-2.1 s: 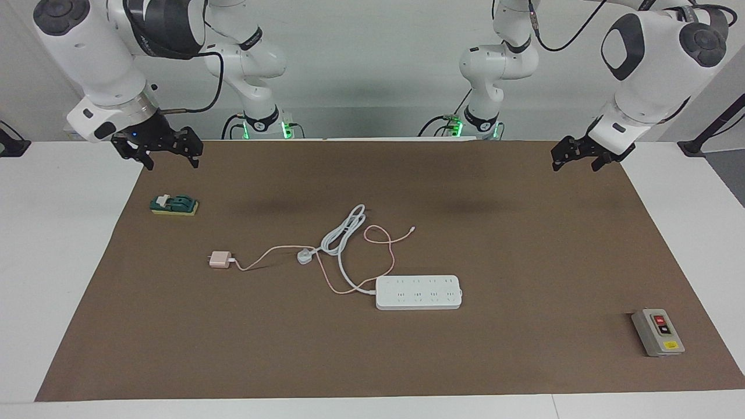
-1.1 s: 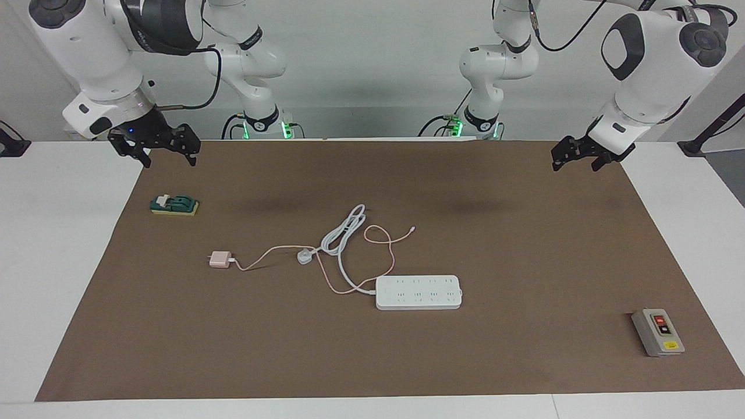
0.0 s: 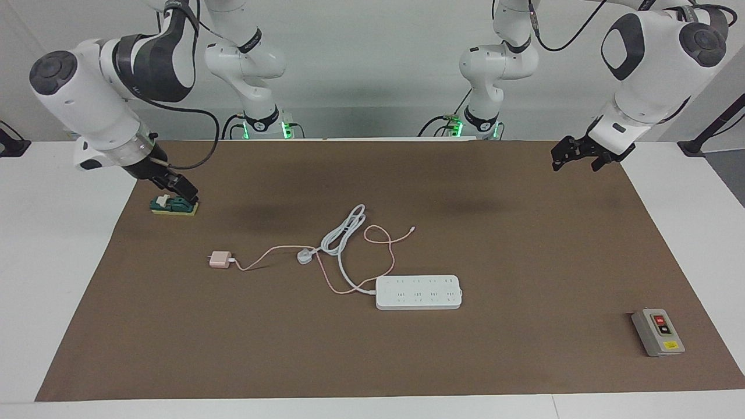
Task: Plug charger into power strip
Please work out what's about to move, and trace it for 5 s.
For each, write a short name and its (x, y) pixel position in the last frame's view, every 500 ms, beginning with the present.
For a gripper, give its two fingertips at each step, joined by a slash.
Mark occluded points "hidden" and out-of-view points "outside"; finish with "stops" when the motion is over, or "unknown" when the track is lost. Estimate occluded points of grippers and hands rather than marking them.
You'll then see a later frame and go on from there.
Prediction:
pink charger: (220, 260) (220, 260) (220, 260) (220, 260) (220, 260) (220, 260) (222, 256) (231, 254) (249, 242) (300, 231) (347, 224)
robot's left gripper: (557, 167)/(593, 167) (557, 167)/(593, 167) (557, 167)/(593, 167) (558, 168)/(594, 168) (536, 172)/(575, 175) (510, 176)/(541, 183) (489, 178)/(508, 192) (487, 193)/(497, 207) (485, 195)/(488, 210) (487, 197)/(481, 213) (464, 202)/(456, 221)
robot's right gripper: (165, 187)/(193, 202) (191, 222)/(197, 248) (206, 238)/(208, 267) (212, 239)/(213, 267) (214, 243)/(215, 271) (217, 246)/(217, 273) (221, 253)/(222, 267) (229, 251)/(230, 265) (245, 240)/(249, 254) (300, 227)/(304, 243) (360, 219)/(364, 236)

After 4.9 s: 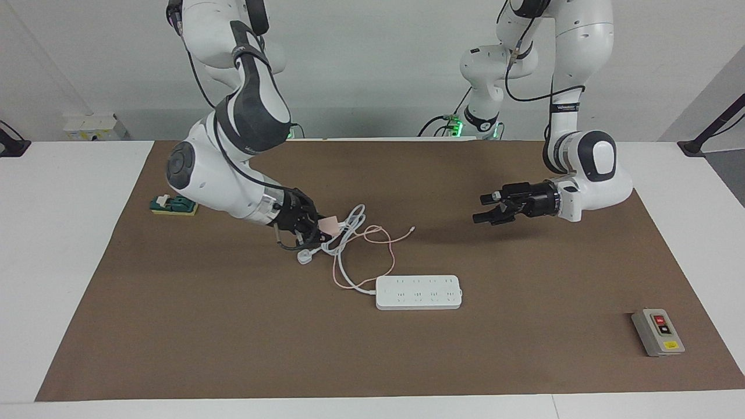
pink charger: (329, 226) (397, 219) (410, 218) (414, 218) (415, 218) (416, 220) (421, 223) (465, 225) (513, 236) (501, 258) (481, 271)
robot's left gripper: (472, 203)/(465, 221) (443, 198)/(437, 217) (427, 199)/(423, 218) (424, 205)/(422, 227) (415, 206)/(414, 224) (412, 212)/(411, 221) (412, 214)/(412, 221) (462, 217)/(462, 223) (521, 228)/(524, 234) (494, 253)/(501, 260) (478, 265)/(486, 274)
robot's right gripper: (345, 221)/(349, 238) (391, 215)/(394, 231) (407, 213)/(410, 229) (407, 213)/(410, 229) (407, 213)/(410, 229) (407, 214)/(410, 230) (407, 213)/(409, 230) (398, 208)/(402, 240) (332, 213)/(338, 245) (265, 208)/(284, 232) (213, 209)/(244, 222)

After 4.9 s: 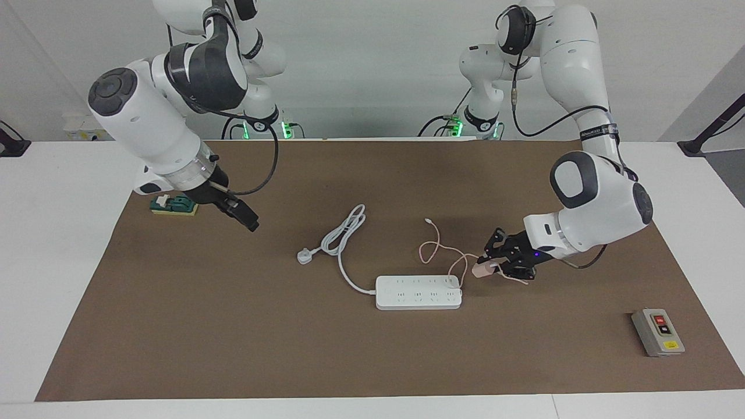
pink charger: (483, 269) (475, 277) (464, 288) (451, 288) (450, 278) (459, 267) (466, 262) (467, 262) (451, 265) (453, 268) (453, 271)
robot's left gripper: (480, 263)/(488, 272) (475, 275)/(483, 284) (467, 285)/(475, 295) (445, 284)/(452, 294) (445, 274)/(450, 284) (455, 265)/(460, 275) (471, 256)/(476, 266) (463, 259)/(468, 269) (452, 262)/(457, 272) (457, 268)/(461, 277) (454, 271)/(458, 280)
robot's right gripper: (223, 209)/(251, 226) (188, 200)/(226, 205) (151, 176)/(197, 174) (158, 166)/(201, 164) (155, 168)/(198, 167) (160, 165)/(202, 164) stops

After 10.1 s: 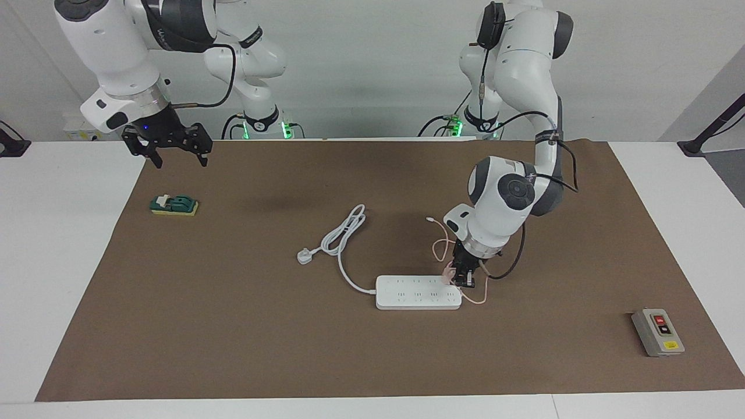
robot's left gripper: (453, 274)/(454, 284) (452, 274)/(454, 284) (451, 273)/(453, 287) (454, 269)/(461, 300) (489, 251)/(501, 283) (519, 192)/(543, 223) (557, 175)/(598, 190) (563, 175)/(604, 185) (566, 174)/(604, 175) (582, 169)/(617, 165) (564, 162)/(600, 158)

